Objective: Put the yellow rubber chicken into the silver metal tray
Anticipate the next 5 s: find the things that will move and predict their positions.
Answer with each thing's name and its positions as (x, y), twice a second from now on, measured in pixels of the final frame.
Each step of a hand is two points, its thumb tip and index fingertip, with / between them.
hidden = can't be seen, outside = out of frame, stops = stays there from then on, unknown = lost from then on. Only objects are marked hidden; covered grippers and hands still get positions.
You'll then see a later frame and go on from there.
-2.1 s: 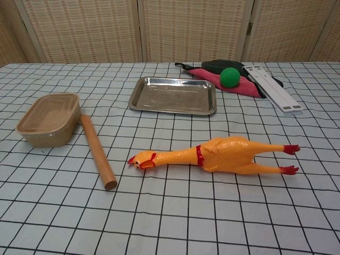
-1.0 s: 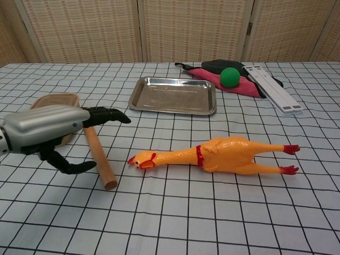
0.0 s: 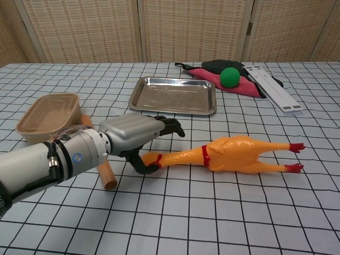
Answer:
yellow rubber chicken: (225, 156) (228, 155) (228, 155) (229, 155) (227, 156) (225, 149) (224, 138) (199, 101) (183, 75) (172, 74) (170, 76)
left robot hand: (159, 166)/(184, 136) (163, 163)/(187, 132) (169, 167)/(193, 132) (175, 165)/(191, 140) (177, 157)/(188, 144) (175, 145)/(185, 135) (171, 133)/(180, 123) (144, 103)/(154, 92) (125, 81)/(136, 69) (114, 75)/(127, 64) (111, 78)/(122, 67)
right robot hand: outside outside outside outside outside outside outside (339, 109)/(303, 48) (259, 101)/(229, 40) (191, 97)/(183, 48) (175, 94)/(173, 50)

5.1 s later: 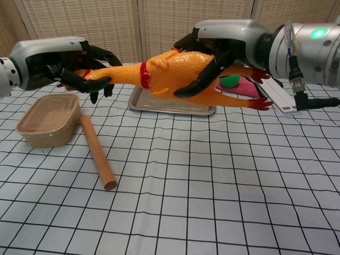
yellow rubber chicken: (171, 76) (160, 74) (155, 74) (164, 77) (163, 71) (149, 69) (163, 72) (173, 88) (167, 93) (166, 95) (166, 98)
left robot hand: (111, 79)/(122, 67) (101, 79)/(111, 67) (97, 78)/(107, 66) (101, 80)/(112, 68) (100, 77)/(109, 65) (95, 73)/(102, 63) (116, 75)/(120, 66) (135, 87)/(138, 79) (134, 94)/(136, 87) (142, 85)/(146, 67) (80, 86)/(93, 46)
right robot hand: (174, 94)/(172, 50) (186, 97)/(172, 50) (196, 105)/(171, 45) (182, 92)/(177, 52) (176, 84)/(172, 43) (202, 66)/(187, 5) (332, 66)/(307, 7) outside outside outside outside

